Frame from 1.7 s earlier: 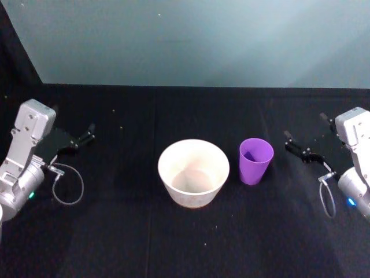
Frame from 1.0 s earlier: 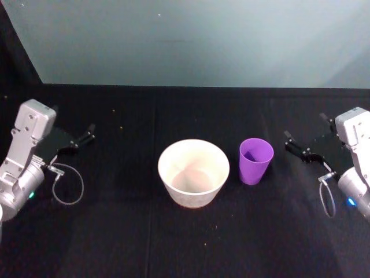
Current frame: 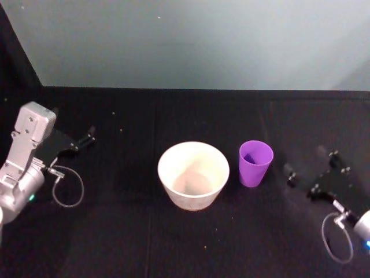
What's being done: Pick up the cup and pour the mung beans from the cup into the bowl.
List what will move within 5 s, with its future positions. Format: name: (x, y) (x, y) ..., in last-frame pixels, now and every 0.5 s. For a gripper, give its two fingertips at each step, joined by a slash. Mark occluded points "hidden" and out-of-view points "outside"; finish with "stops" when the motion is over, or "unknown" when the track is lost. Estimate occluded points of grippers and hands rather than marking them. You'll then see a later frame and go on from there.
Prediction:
purple plastic cup: (255, 163) (256, 163) (257, 163) (256, 161) (256, 160) (266, 136) (279, 99) (285, 85) stops
right gripper: (286, 166)/(320, 148) (262, 169)/(292, 151) (244, 167)/(272, 149) (238, 159)/(267, 142) (240, 157)/(267, 144) (249, 132)/(277, 119) (261, 94)/(291, 81) (266, 80)/(297, 67) (265, 82)/(296, 69) stops

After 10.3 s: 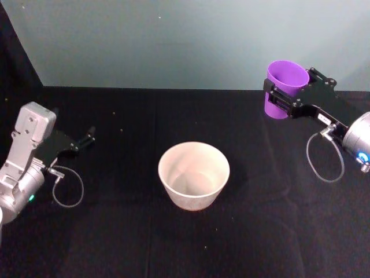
purple plastic cup: (284, 89) (277, 86) (246, 117) (242, 121) (239, 126) (236, 130) (237, 129) (233, 132) (232, 129) (240, 124) (247, 118)
mung beans: hidden hidden (251, 123) (248, 125) (239, 132) (232, 138) (222, 147) (204, 171) (196, 178) (194, 179) (192, 181)
right gripper: (265, 83)/(296, 70) (258, 82)/(288, 68) (232, 127)/(249, 99) (228, 136)/(239, 105) (226, 143)/(229, 112) (225, 149)/(221, 117) (228, 149)/(218, 119) (227, 151)/(213, 125) (227, 148)/(212, 122) (232, 141)/(226, 112) (238, 135)/(241, 102)

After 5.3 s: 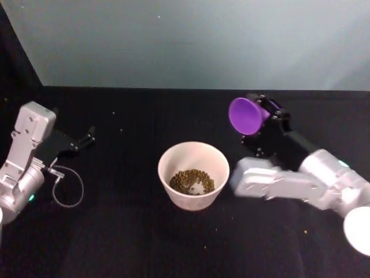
purple plastic cup: (252, 115) (261, 131) (259, 149) (257, 156) (256, 158) (255, 159) (255, 160) (256, 162) stops
right gripper: (241, 131)/(249, 96) (245, 136)/(270, 115) (244, 148)/(271, 134) (241, 154)/(269, 138) (251, 150)/(283, 134) (282, 133)/(319, 122) (306, 120)/(349, 112) (309, 122)/(351, 115) stops

